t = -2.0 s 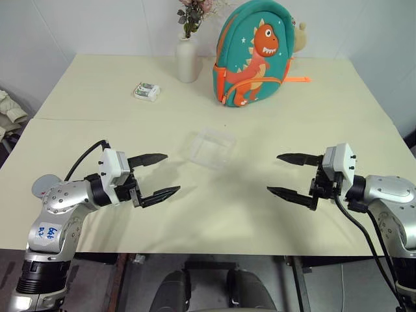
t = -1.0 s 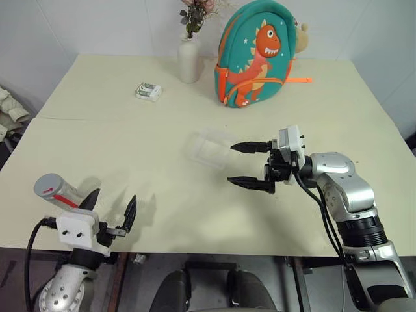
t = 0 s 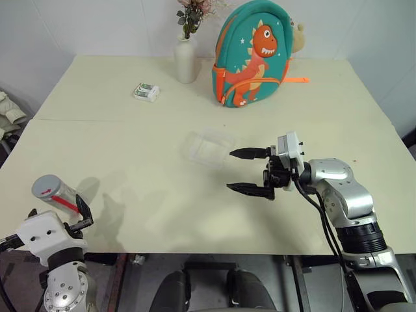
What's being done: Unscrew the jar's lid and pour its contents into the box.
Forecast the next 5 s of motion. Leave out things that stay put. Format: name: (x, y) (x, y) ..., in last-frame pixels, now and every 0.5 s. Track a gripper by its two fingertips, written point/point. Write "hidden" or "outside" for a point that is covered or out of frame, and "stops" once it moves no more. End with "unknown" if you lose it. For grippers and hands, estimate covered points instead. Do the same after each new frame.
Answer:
silver jar with red stripe: (64, 195) (62, 196) (64, 193) (86, 174) (155, 152) (195, 160) (202, 160) (203, 160) (205, 162) (211, 172) (213, 174)
gray lid with red arrow: (47, 186) (46, 187) (49, 184) (74, 162) (149, 136) (194, 145) (202, 144) (204, 143) (207, 145) (213, 154) (215, 155)
left gripper: (35, 209)/(77, 194) (27, 200)/(68, 186) (38, 188)/(73, 178) (70, 164)/(97, 161) (156, 138)/(172, 149) (200, 146)/(209, 163) (206, 146)/(215, 165) (207, 146)/(216, 166) (209, 148)/(217, 168) (220, 157)/(228, 178) (223, 159)/(230, 180)
right gripper: (229, 153)/(226, 185) (218, 158)/(222, 196) (217, 157)/(220, 196) (223, 154)/(223, 190) (230, 136)/(219, 169) (215, 126)/(197, 155) (210, 127)/(190, 151) (207, 130)/(190, 153) (204, 133)/(193, 155) (203, 143)/(202, 170) (203, 145)/(203, 173)

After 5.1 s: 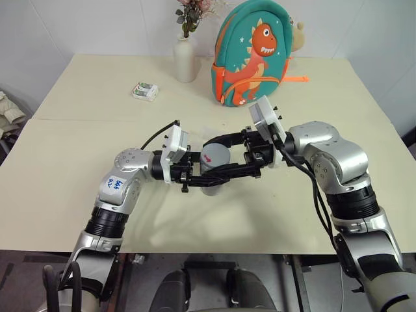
silver jar with red stripe: (213, 174) (208, 173) (211, 168) (211, 168) (210, 167) (209, 167) (210, 167) (210, 167) (209, 166) stops
gray lid with red arrow: (215, 155) (209, 155) (211, 150) (213, 150) (211, 149) (210, 149) (210, 149) (210, 149) (210, 148) stops
left gripper: (223, 159)/(230, 179) (218, 158)/(225, 177) (219, 154)/(226, 173) (220, 154)/(228, 172) (218, 153)/(227, 171) (218, 152)/(226, 170) stops
right gripper: (203, 145)/(203, 173) (211, 135)/(212, 171) (196, 129)/(189, 163) (206, 126)/(199, 159) (210, 124)/(204, 156) (208, 120)/(201, 152) (217, 119)/(209, 149) (233, 115)/(224, 144) (229, 117)/(222, 147) (201, 129)/(195, 161) (210, 127)/(205, 159)

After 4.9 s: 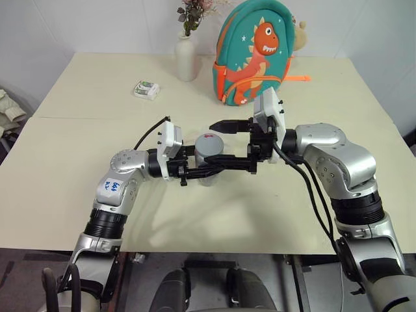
silver jar with red stripe: (209, 164) (208, 163) (208, 164) (208, 164) (208, 164) (209, 164) (208, 164) (205, 162) (204, 155) (198, 142) (186, 131)
gray lid with red arrow: (209, 146) (208, 144) (208, 145) (208, 146) (209, 146) (210, 146) (226, 142) (266, 134) (290, 164) (293, 174) (293, 174)
left gripper: (216, 150)/(225, 168) (216, 149)/(225, 166) (216, 150)/(225, 168) (216, 150)/(225, 168) (216, 150)/(225, 168) (217, 150)/(226, 169) (216, 150)/(225, 169) (214, 148)/(223, 168) (211, 143)/(221, 161) (205, 130)/(216, 146) (190, 120)/(204, 134)
right gripper: (209, 127)/(203, 159) (217, 125)/(213, 156) (237, 121)/(230, 148) (217, 125)/(213, 153) (205, 130)/(203, 159) (203, 131)/(201, 157) (221, 130)/(215, 150) (265, 123)/(254, 139) (294, 154)/(278, 163) (300, 125)/(280, 149) (295, 107)/(282, 142)

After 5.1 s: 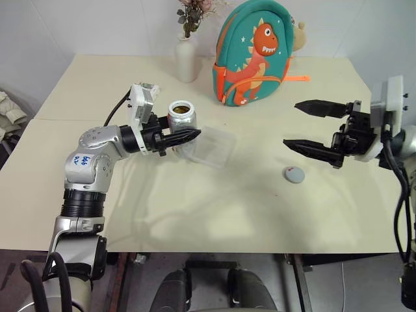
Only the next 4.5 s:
silver jar with red stripe: (183, 129) (175, 104) (200, 69) (204, 80) (191, 90) (178, 99) (152, 121) (136, 136) (132, 137) (130, 138)
left gripper: (187, 118)/(202, 131) (174, 97)/(191, 107) (204, 70)/(218, 64) (205, 81)/(221, 76) (189, 87)/(207, 87) (173, 92)/(194, 97) (144, 112)/(166, 116) (126, 127)/(148, 131) (123, 136)/(146, 148) (141, 148)/(155, 176)
right gripper: (294, 105)/(283, 141) (280, 116)/(270, 144) (273, 121)/(261, 144) (270, 119)/(256, 141) (268, 116)/(255, 139) (267, 112)/(254, 136) (251, 120)/(243, 148) (238, 131)/(233, 162) (238, 134)/(233, 165) (256, 144)/(251, 176)

